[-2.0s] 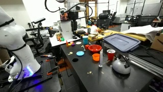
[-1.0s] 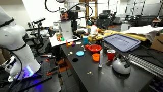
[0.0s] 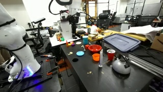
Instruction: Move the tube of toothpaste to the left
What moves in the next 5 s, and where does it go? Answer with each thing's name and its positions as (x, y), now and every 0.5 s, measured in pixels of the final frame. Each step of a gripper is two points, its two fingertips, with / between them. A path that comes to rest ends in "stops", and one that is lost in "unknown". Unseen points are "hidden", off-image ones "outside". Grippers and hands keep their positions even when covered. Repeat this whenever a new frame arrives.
gripper: (74, 37)/(73, 33) (77, 38)/(77, 35) (83, 42)/(83, 39) (91, 45)/(90, 42) (98, 46)/(96, 43) (99, 46)/(97, 44) (101, 46)/(97, 45) (104, 48)/(98, 46) (105, 50)/(99, 48) (105, 50)/(98, 48) (106, 54)/(99, 51)

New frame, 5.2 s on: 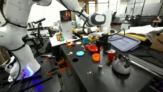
white toothpaste tube: (101, 58) (102, 59) (101, 56) (99, 54) (96, 48) (92, 43) (88, 41) (85, 40) (83, 40) (80, 39) (78, 39)
gripper: (105, 55)/(99, 52) (103, 54)/(100, 53) (101, 54)/(101, 54) (99, 49)/(99, 49) (95, 43)/(95, 43) (91, 37)/(91, 37) (87, 36)/(87, 36) (84, 36)/(84, 36) (82, 35)/(81, 35) (79, 35)/(79, 35) (77, 34)/(76, 34)

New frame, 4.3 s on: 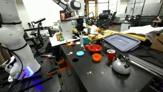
white toothpaste tube: (81, 39) (79, 39) (76, 38) (75, 39) (74, 40) (74, 40) (74, 41) (74, 41) (74, 42) stops
gripper: (80, 35)/(80, 35) (78, 34)/(77, 34) (75, 34)/(75, 34) (75, 35)/(74, 35) (73, 37)/(73, 37) (73, 36)/(72, 36) (73, 37)/(72, 37) (73, 38)/(73, 38) (73, 38)/(73, 38) stops

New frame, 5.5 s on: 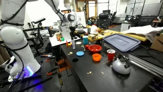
gripper: (72, 39)/(72, 39) (74, 39)/(72, 38) (74, 36)/(72, 35) (76, 33)/(74, 31) (80, 32)/(78, 30) (83, 33)/(81, 30) (83, 34)/(82, 32) (83, 38)/(82, 36) (84, 42)/(82, 40) (83, 45)/(81, 43) (81, 47)/(78, 45)

